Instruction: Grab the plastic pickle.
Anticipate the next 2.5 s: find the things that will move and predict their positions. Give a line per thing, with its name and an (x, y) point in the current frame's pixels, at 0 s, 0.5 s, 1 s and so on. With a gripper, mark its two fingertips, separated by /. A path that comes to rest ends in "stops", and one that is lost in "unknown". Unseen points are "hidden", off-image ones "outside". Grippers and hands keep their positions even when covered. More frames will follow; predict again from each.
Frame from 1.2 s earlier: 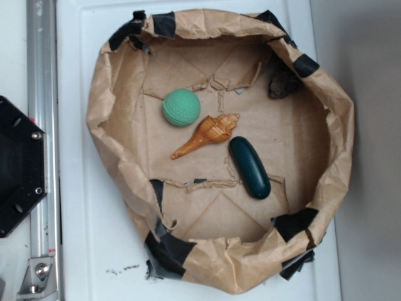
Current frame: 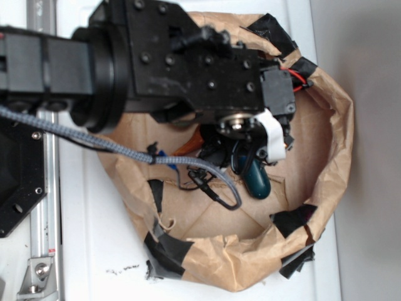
dark green plastic pickle: (249, 167) hidden hidden hidden hidden (206, 110)
black robot gripper: (212, 148)/(263, 120) (223, 173)/(277, 147) (227, 179)/(275, 154) (236, 175)/(265, 160) (218, 150)/(238, 129) (197, 127)/(215, 95)

